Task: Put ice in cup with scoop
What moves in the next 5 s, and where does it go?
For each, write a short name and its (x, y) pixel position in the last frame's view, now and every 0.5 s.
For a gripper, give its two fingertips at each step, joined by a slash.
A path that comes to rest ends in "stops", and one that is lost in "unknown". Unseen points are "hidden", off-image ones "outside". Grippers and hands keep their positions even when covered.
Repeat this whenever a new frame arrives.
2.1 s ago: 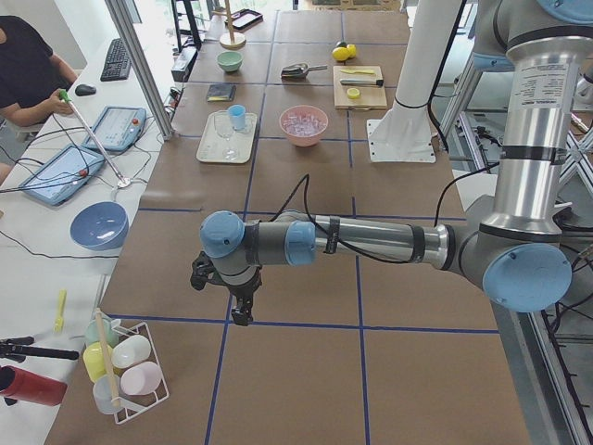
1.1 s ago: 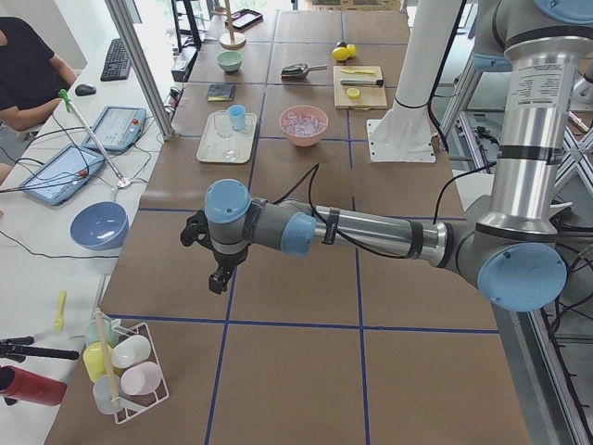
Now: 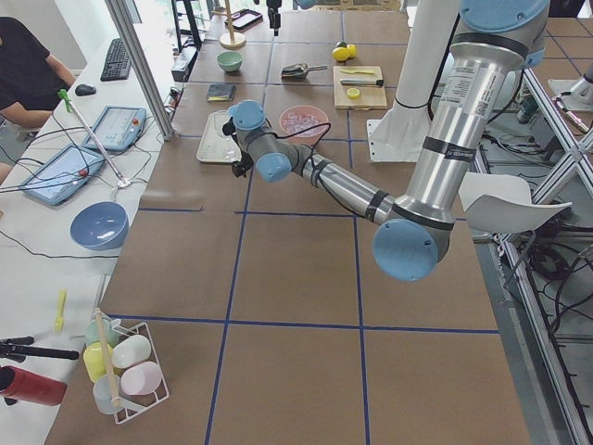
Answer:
metal scoop: (299, 70) (299, 70) (299, 70) (299, 70) (299, 70) (299, 70) (291, 62) (280, 52) (271, 46) (265, 42) (263, 42)
robot's left gripper: (254, 170)/(275, 156) (262, 161)/(283, 149) (265, 157)/(286, 146) (265, 158)/(286, 147) (261, 162)/(282, 151) stops
robot's right gripper: (275, 48)/(273, 40) (296, 57)/(298, 50) (312, 70)/(314, 61) (320, 75)/(321, 66) (322, 75)/(322, 71) (322, 74)/(322, 72) (314, 64)/(314, 62) (303, 55)/(302, 53) (297, 54)/(296, 52) (290, 45)/(288, 43) (286, 42)/(283, 39)

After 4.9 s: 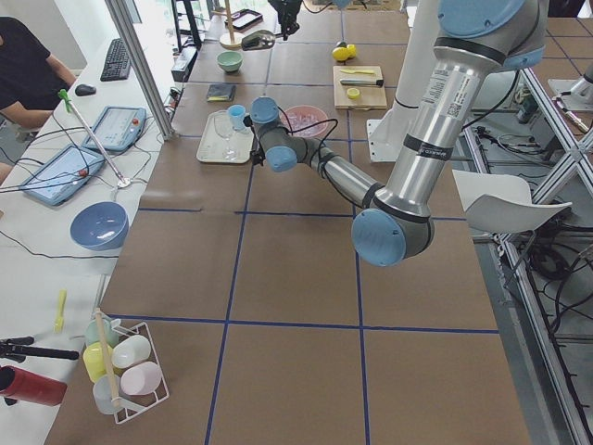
metal scoop: (261, 40) (267, 49) (277, 59) (292, 71) (298, 76) (300, 77) (301, 78) (302, 79) (302, 81) (300, 88) (303, 93)
robot's left gripper: (262, 163)/(283, 152) (262, 162)/(283, 151) (262, 162)/(283, 151) (270, 157)/(290, 147) (278, 145)/(300, 140) (286, 147)/(307, 147) (288, 145)/(309, 146) stops
robot's right gripper: (286, 41)/(284, 38) (288, 46)/(285, 43) (293, 49)/(289, 46) (305, 50)/(300, 48) (312, 58)/(308, 56) (314, 53)/(310, 52) (314, 53)/(310, 52) (312, 57)/(308, 55) stops

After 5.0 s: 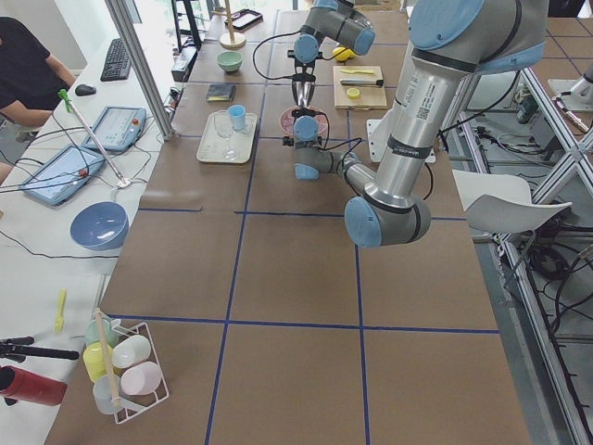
metal scoop: (303, 94) (305, 96) (306, 101) (305, 108) (305, 115) (302, 117) (299, 118) (297, 119) (297, 118) stops
robot's right gripper: (308, 57)/(304, 57) (310, 59)/(305, 59) (310, 61)/(306, 61) (311, 67)/(306, 66) (310, 75)/(305, 75) (306, 86)/(302, 86) (304, 89)/(300, 88) (302, 98)/(298, 97) stops

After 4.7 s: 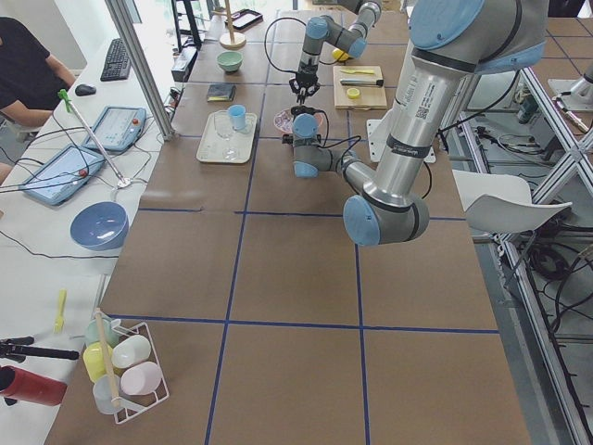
metal scoop: (297, 117) (296, 110) (295, 104) (292, 96) (279, 83) (265, 71) (257, 65) (253, 72) (249, 78) (249, 81) (249, 84)
robot's left gripper: (290, 142)/(311, 142) (290, 142)/(311, 143) (290, 142)/(311, 143) (288, 144)/(309, 145) (270, 149)/(292, 149) (247, 161)/(270, 160) (224, 199)/(248, 191) (205, 226)/(227, 208) (204, 243)/(225, 222) stops
robot's right gripper: (304, 104)/(300, 103) (303, 101)/(299, 100) (303, 97)/(299, 97) (300, 90)/(296, 90) (295, 82)/(291, 81) (282, 66)/(278, 65) (277, 60)/(274, 58) (277, 63)/(274, 61) (272, 67)/(269, 66) (274, 73)/(271, 71) (275, 73)/(272, 71)

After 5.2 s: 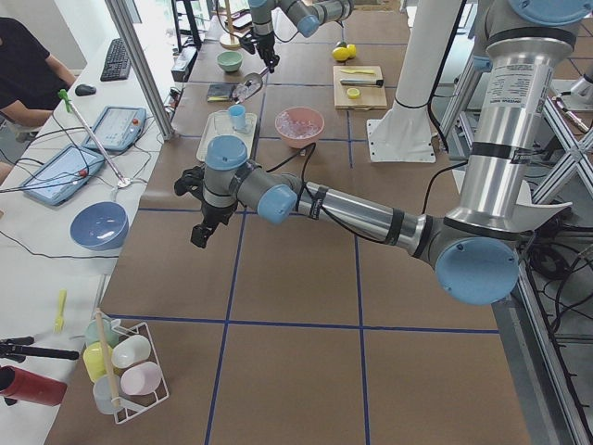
metal scoop: (249, 85) (248, 85) (246, 85) (246, 85) (245, 85) (245, 84) (249, 71) (256, 54) (263, 39) (273, 35) (282, 32)
robot's right gripper: (274, 73)/(271, 71) (272, 73)/(269, 71) (271, 72)/(269, 69) (271, 71)/(269, 68) (268, 71)/(266, 68) (268, 69)/(266, 67) (269, 68)/(267, 65) (276, 49)/(273, 46) (287, 31)/(285, 28) (301, 27)/(300, 24) (306, 35)/(307, 32)

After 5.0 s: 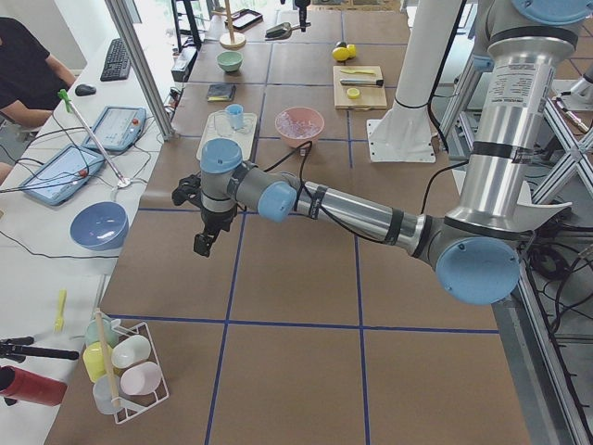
metal scoop: (283, 32) (290, 46) (297, 60) (298, 63) stops
robot's left gripper: (206, 254)/(225, 232) (205, 254)/(224, 232) (204, 255)/(223, 232) (203, 255)/(222, 233) (201, 254)/(220, 231) (205, 258)/(223, 235) (215, 292)/(235, 266) (251, 330)/(266, 299) (255, 323)/(263, 290) stops
robot's right gripper: (307, 35)/(307, 33) (314, 52)/(315, 50) (320, 62)/(320, 60) (321, 65)/(321, 62) (321, 66)/(321, 56) (311, 49)/(311, 39) (302, 24)/(300, 16) (298, 13)/(296, 6) (300, 14)/(299, 6) (302, 12)/(301, 6) (301, 3)/outside

